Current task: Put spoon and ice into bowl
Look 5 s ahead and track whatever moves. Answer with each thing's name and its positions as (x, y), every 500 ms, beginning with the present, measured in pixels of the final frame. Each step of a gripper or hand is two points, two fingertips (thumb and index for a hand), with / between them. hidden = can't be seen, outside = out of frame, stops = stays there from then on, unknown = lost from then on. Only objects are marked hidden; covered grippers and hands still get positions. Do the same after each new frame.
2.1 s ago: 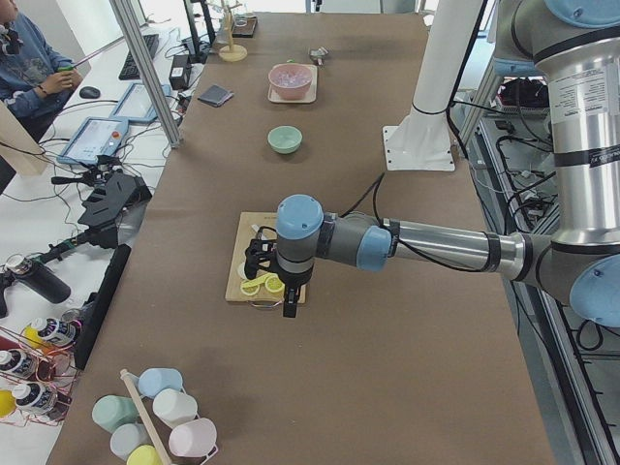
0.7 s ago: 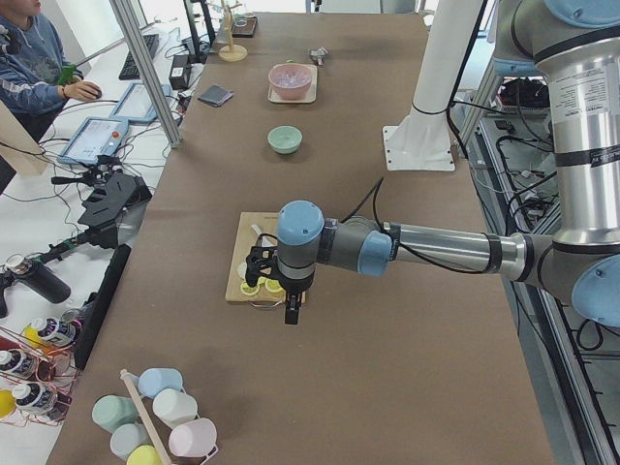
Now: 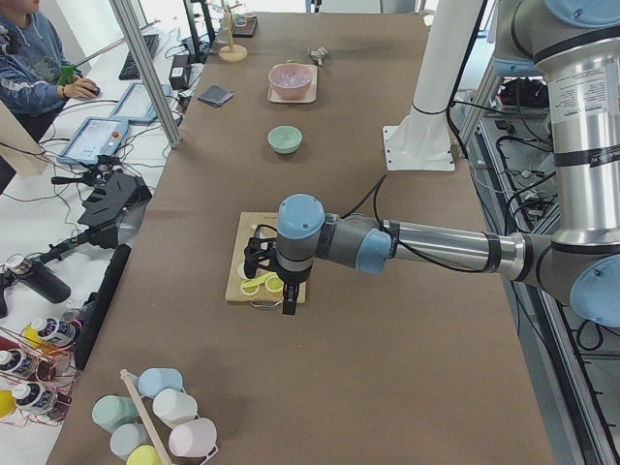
robot's left gripper: (288, 309)/(292, 276) (286, 303)/(291, 271) (282, 297)/(290, 265) (276, 272)/(291, 244) (267, 250)/(286, 230) (261, 237)/(279, 224) (262, 231)/(277, 222) (261, 233)/(273, 225) (258, 237)/(271, 230) (257, 239)/(268, 233) (260, 238)/(264, 236)
robot's right gripper: (318, 12)/(314, 4) (318, 13)/(314, 6) (317, 12)/(312, 5) (315, 13)/(311, 6) (311, 17)/(307, 12) (305, 24)/(301, 18) (303, 30)/(299, 24) stops

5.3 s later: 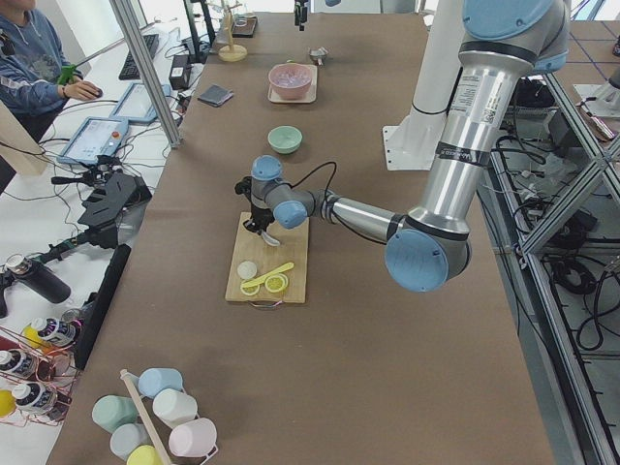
white spoon: (268, 237) (274, 205) (279, 172) (285, 152) (290, 137) (292, 130) (291, 132) stops
robot's left gripper: (259, 232)/(263, 229) (260, 206)/(263, 203) (272, 175)/(274, 172) (283, 142)/(284, 139) (290, 131)/(291, 127) (285, 130)/(286, 127) (283, 130)/(285, 127) (280, 133)/(287, 118) stops
robot's right gripper: (302, 31)/(298, 26) (299, 36)/(296, 30) (295, 46)/(292, 40) (293, 54)/(291, 48) (292, 60)/(290, 54) (293, 65)/(290, 59) (294, 68)/(292, 61) (296, 74)/(295, 67) (295, 80)/(294, 74) stops

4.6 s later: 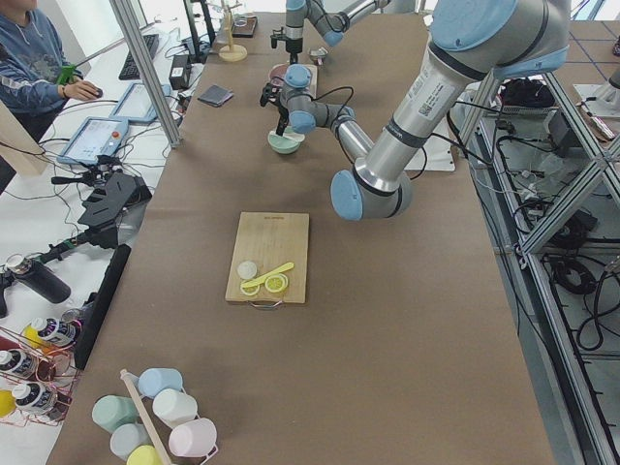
robot's left gripper: (280, 134)/(287, 117) (280, 135)/(287, 118) (280, 137)/(287, 120) (279, 137)/(286, 120) (278, 137)/(285, 120) (277, 137)/(284, 120) (272, 136)/(279, 118) (264, 148)/(272, 128) (255, 173)/(266, 152) stops
robot's right gripper: (294, 82)/(294, 77) (294, 83)/(294, 78) (295, 84)/(295, 80) (296, 85)/(296, 81) (296, 85)/(296, 82) (297, 85)/(297, 83) (293, 77)/(293, 76) (287, 86)/(288, 84) (285, 117)/(286, 115) (284, 125)/(286, 123) (282, 124)/(284, 122)

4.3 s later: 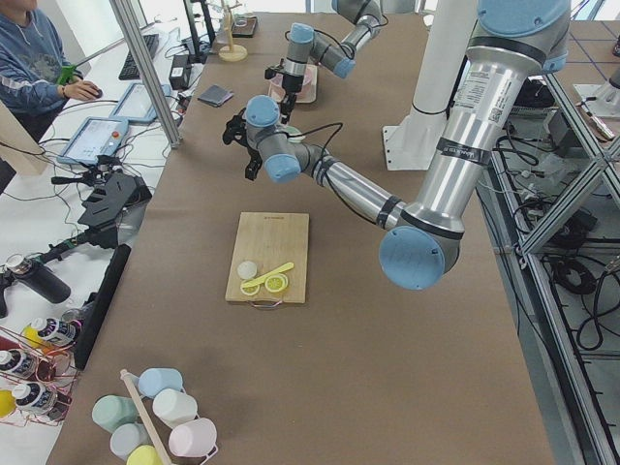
human hand on the left: (91, 84)/(101, 92) (91, 84)/(101, 91) (91, 84)/(101, 91) (91, 83)/(101, 90) (91, 84)/(101, 91) (91, 84)/(101, 92) (91, 84)/(101, 92) (91, 85)/(101, 93) (82, 82)/(89, 89) (71, 77)/(75, 85) (66, 76)/(68, 84)
robot's left gripper: (254, 176)/(266, 155) (252, 174)/(264, 152) (248, 169)/(260, 148) (247, 164)/(260, 143) (249, 162)/(262, 141) (250, 160)/(262, 139) (250, 160)/(262, 138) (251, 164)/(262, 142) (254, 206)/(267, 183) (264, 251)/(278, 225) (269, 285)/(282, 257)
robot's right gripper: (284, 124)/(286, 122) (283, 124)/(285, 122) (284, 125)/(286, 123) (291, 129)/(293, 127) (294, 129)/(296, 127) (293, 129)/(297, 126) (291, 120)/(296, 116) (284, 76)/(288, 73) (286, 37)/(287, 32) (295, 17)/(292, 10) (298, 8)/(294, 2)

